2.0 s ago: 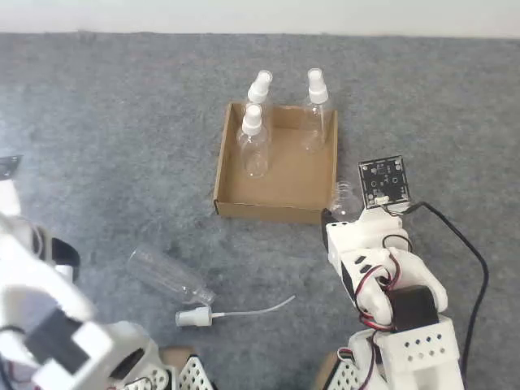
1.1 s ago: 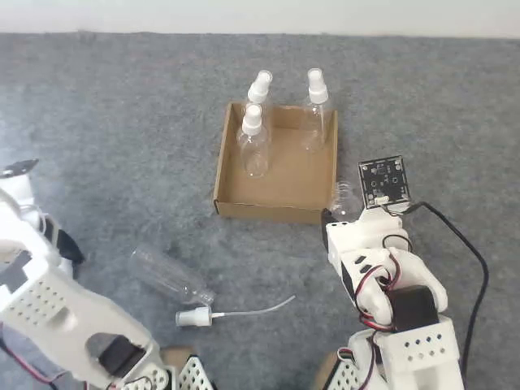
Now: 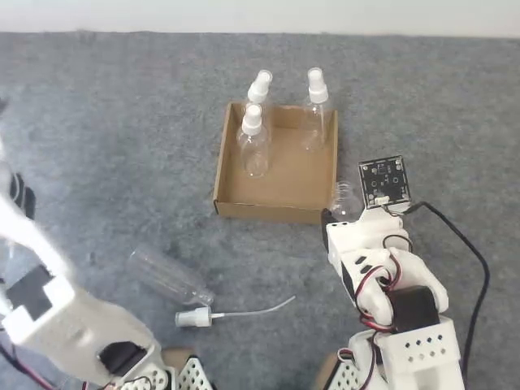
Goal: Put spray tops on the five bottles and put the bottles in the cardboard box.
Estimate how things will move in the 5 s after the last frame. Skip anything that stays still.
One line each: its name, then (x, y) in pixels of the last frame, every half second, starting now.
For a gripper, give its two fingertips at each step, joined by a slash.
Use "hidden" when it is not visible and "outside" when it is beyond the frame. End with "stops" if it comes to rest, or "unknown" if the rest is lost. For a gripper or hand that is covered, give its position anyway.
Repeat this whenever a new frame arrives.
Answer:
clear plastic bottle: (348, 214) (348, 214) (348, 214) (348, 214) (348, 215) (336, 214) (316, 215) (300, 220) (292, 222) (287, 224) (287, 224)
white spray top with tube: hidden hidden hidden hidden (118, 158) (154, 139) (203, 120) (232, 119) (253, 122) (259, 127) (258, 136)
left gripper: (18, 192)/(32, 201) (5, 163)/(19, 173) (0, 142)/(3, 149) (39, 130)/(53, 132) (78, 117)/(103, 116) (134, 93)/(162, 92) (188, 72)/(215, 74) (221, 69)/(248, 73) (246, 72)/(272, 77) (254, 77)/(280, 82) (251, 85)/(276, 91)
right gripper: (325, 209)/(366, 203) (325, 209)/(366, 203) (325, 209)/(366, 203) (325, 207)/(366, 201) (326, 206)/(366, 198) (312, 206)/(351, 196) (292, 210)/(329, 196) (277, 218)/(311, 198) (269, 222)/(302, 200) (264, 226)/(297, 202) (263, 226)/(297, 202)

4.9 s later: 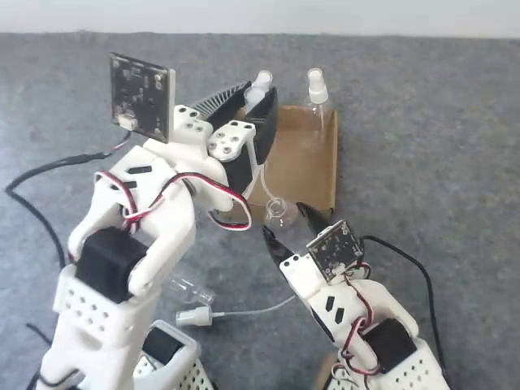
clear plastic bottle: (287, 224) (287, 224) (294, 221) (301, 219) (307, 217) (312, 215) (317, 212) (316, 212) stops
white spray top with tube: (257, 133) (262, 147) (280, 166) (293, 180) (297, 186) (301, 191) (308, 181) (306, 179) stops
left gripper: (250, 81)/(275, 87) (256, 99)/(280, 105) (276, 126)/(299, 132) (289, 145)/(311, 152) (293, 154)/(313, 161) (296, 160)/(315, 168) (287, 179)/(341, 205) (248, 165)/(312, 190) (194, 175)/(240, 191) (141, 186)/(167, 192) (88, 196)/(95, 193)
right gripper: (263, 226)/(297, 202) (263, 226)/(297, 202) (271, 222)/(305, 199) (278, 218)/(312, 197) (284, 216)/(318, 196) (289, 214)/(323, 196) (295, 210)/(330, 193) (292, 210)/(327, 190) (291, 207)/(327, 188) (290, 204)/(327, 186) (289, 201)/(327, 184)

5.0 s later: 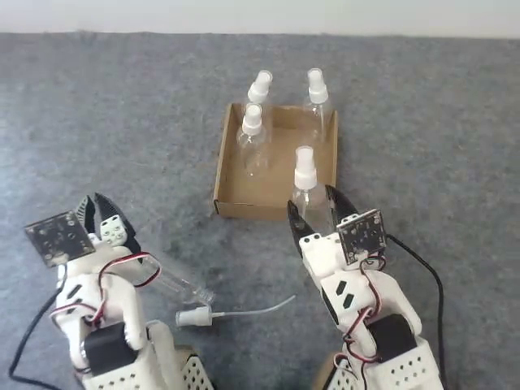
clear plastic bottle: (313, 210) (308, 189) (303, 168) (289, 169) (268, 185) (247, 201) (248, 216) (249, 216) (253, 204) (270, 184) (288, 164)
white spray top with tube: (305, 175) (303, 155) (300, 134) (285, 136) (262, 153) (240, 171) (238, 193) (244, 202) (254, 189) (273, 166) (291, 142)
left gripper: (88, 196)/(95, 193) (85, 196)/(92, 194) (82, 197)/(90, 195) (100, 188)/(108, 186) (132, 172)/(140, 170) (164, 156)/(171, 155) (213, 171)/(219, 174) (219, 177)/(224, 181) (210, 181)/(214, 183) (181, 176)/(185, 177) (152, 170)/(156, 170)
right gripper: (289, 201)/(327, 184) (285, 178)/(323, 162) (280, 155)/(319, 140) (266, 157)/(303, 140) (245, 177)/(280, 155) (223, 197)/(258, 169) (223, 219)/(252, 186) (225, 222)/(255, 186) (233, 207)/(269, 180) (250, 182)/(287, 161) (267, 156)/(305, 141)

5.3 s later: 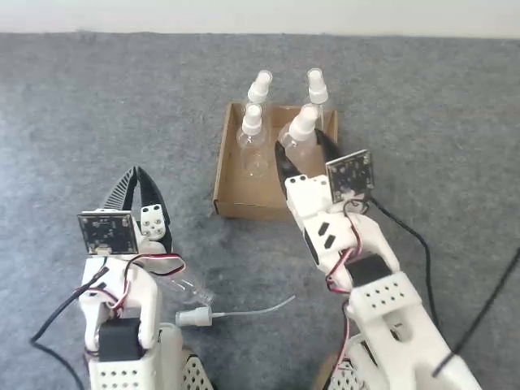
right gripper: (277, 141)/(315, 129) (276, 142)/(313, 131) (275, 142)/(311, 132) (273, 141)/(309, 132) (276, 140)/(311, 131) (278, 138)/(313, 130) (279, 138)/(314, 130) (281, 138)/(315, 131) (282, 138)/(316, 131) (282, 138)/(319, 131) (279, 149)/(319, 141)

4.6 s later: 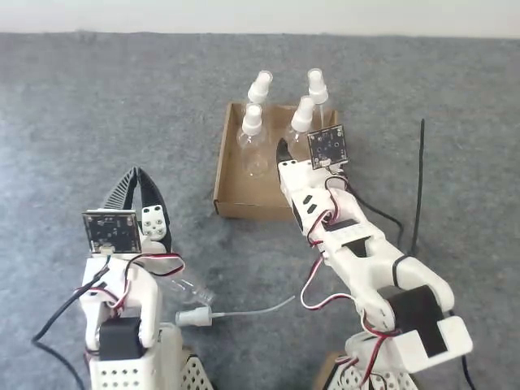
left gripper: (134, 167)/(139, 167) (134, 167)/(139, 167) (107, 170)/(111, 169) (77, 174)/(83, 171) (46, 181)/(56, 174) (38, 181)/(48, 174) (32, 182)/(43, 174) (19, 189)/(26, 182) (1, 199)/(4, 191) (3, 198)/(9, 190) (6, 197)/(15, 189)
right gripper: (282, 138)/(320, 131) (279, 151)/(318, 144) (292, 162)/(332, 156) (299, 178)/(339, 171) (275, 213)/(314, 200) (234, 260)/(263, 239) (200, 298)/(220, 270) (187, 298)/(204, 269) (174, 296)/(192, 268) (183, 289)/(202, 263) (192, 281)/(211, 258)

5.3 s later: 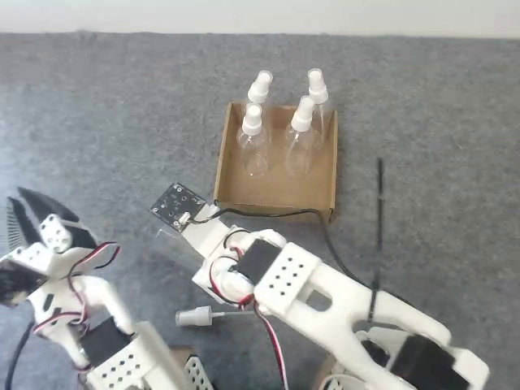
clear plastic bottle: (194, 258) (238, 229) (307, 205) (385, 198) (419, 197) (422, 196) (422, 197) hidden (433, 204) stops
left gripper: (8, 197)/(18, 188) (31, 188)/(41, 180) (40, 184)/(50, 177) stops
right gripper: (197, 277)/(217, 255) (240, 254)/(266, 232) (299, 233)/(333, 218) (362, 214)/(399, 220) (393, 200)/(427, 220) (397, 194)/(429, 219) (400, 195)/(427, 222) (406, 198)/(429, 225) (412, 198)/(433, 225) stops

